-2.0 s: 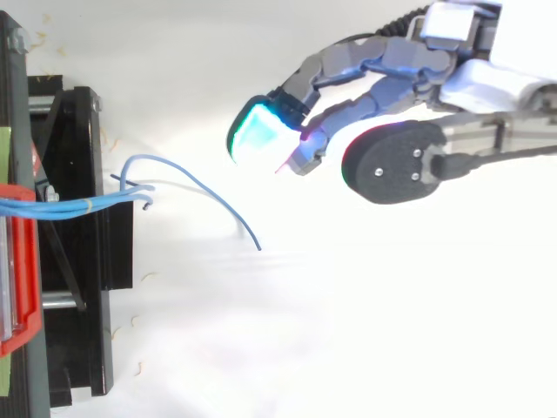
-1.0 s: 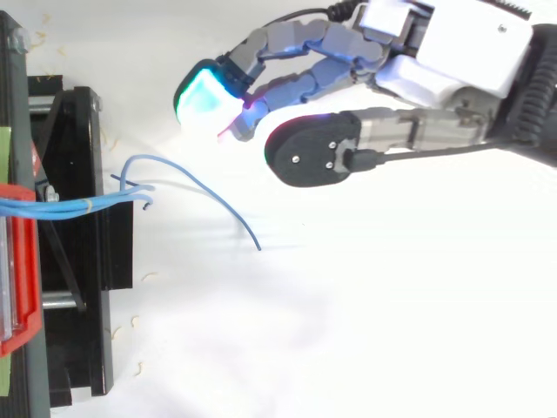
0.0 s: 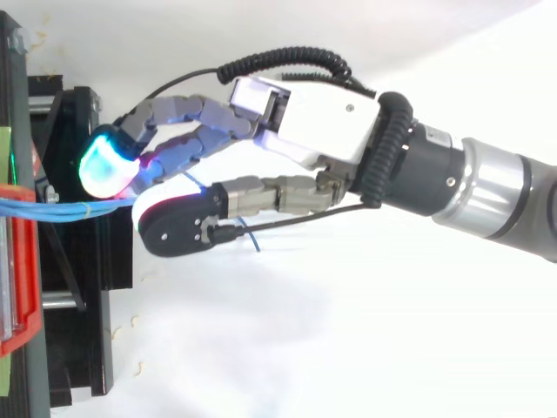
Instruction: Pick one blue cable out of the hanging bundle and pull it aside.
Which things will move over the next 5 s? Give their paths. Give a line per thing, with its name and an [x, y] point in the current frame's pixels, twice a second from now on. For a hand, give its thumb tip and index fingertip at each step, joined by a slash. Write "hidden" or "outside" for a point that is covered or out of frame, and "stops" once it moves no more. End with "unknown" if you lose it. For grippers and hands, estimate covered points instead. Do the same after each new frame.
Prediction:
blue cable: [87, 209] [90, 227] [91, 242] [91, 256] [91, 269] [93, 280] [98, 284] [105, 273] [110, 261] [115, 243] [122, 225]
robot hand with glowing fingertips: [135, 223]/[94, 195] [120, 273]/[79, 233] [109, 302]/[74, 261] [98, 325]/[72, 287] [90, 343]/[73, 307] [83, 353]/[77, 320] [83, 353]/[87, 324] [95, 348]/[102, 317] [91, 318]/[107, 304] [97, 305]/[112, 286] [109, 280]/[131, 267]

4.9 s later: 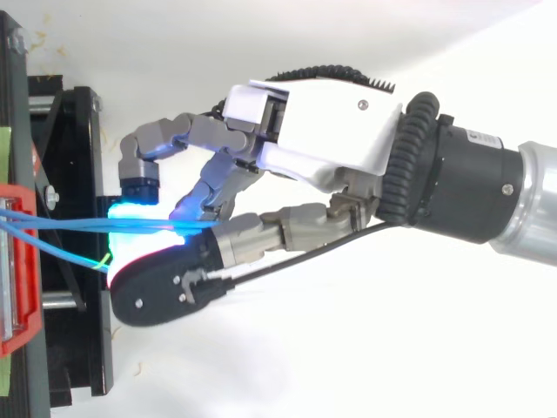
blue cable: [122, 228] [124, 213] [126, 197] [129, 183] [131, 179] [131, 180] [131, 178] [131, 186] [131, 208] [135, 210] [137, 213]
robot hand with glowing fingertips: [111, 287]/[131, 272] [104, 250]/[133, 249] [98, 213]/[135, 226] [96, 209]/[133, 214] [109, 218]/[139, 210] [109, 202]/[145, 208] [108, 201]/[143, 204] [107, 202]/[141, 203] [127, 239]/[142, 205] [103, 200]/[141, 204] [114, 221]/[142, 208]

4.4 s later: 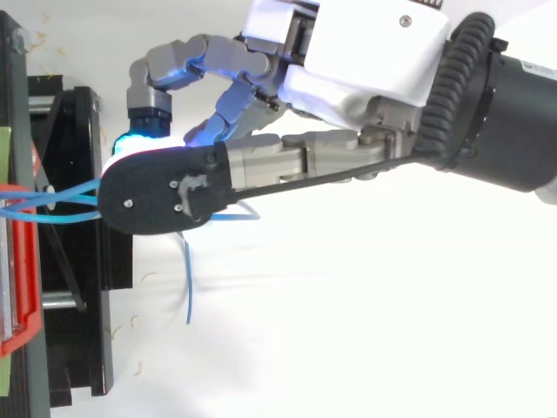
blue cable: [135, 209] [136, 212] [138, 215] [139, 219] [145, 220] [152, 222] [156, 224] [154, 228] [152, 232] [154, 230] [165, 215]
robot hand with glowing fingertips: [101, 196]/[141, 204] [112, 217]/[142, 207] [122, 238]/[143, 211] [133, 259]/[144, 214] [123, 234]/[146, 210] [113, 209]/[148, 207] [106, 192]/[149, 205] [107, 206]/[149, 214] [108, 215]/[148, 220] [120, 208]/[159, 217] [176, 202]/[206, 210]

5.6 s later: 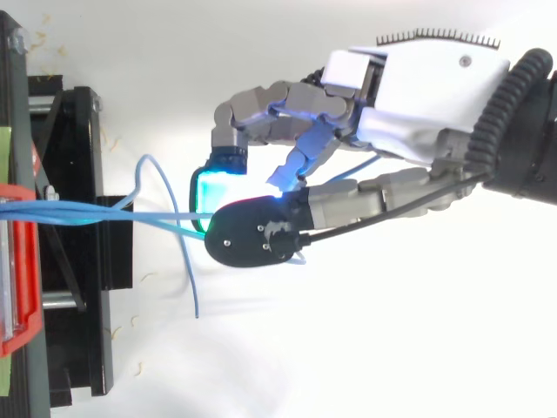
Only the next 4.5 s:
blue cable: [161, 225] [150, 238] [144, 237] [138, 236] [134, 235] [131, 236] stops
robot hand with glowing fingertips: [207, 233]/[219, 237] [210, 270]/[209, 259] [207, 280]/[209, 267] [205, 289]/[210, 275] [202, 297]/[208, 282] [199, 302]/[204, 285] stops

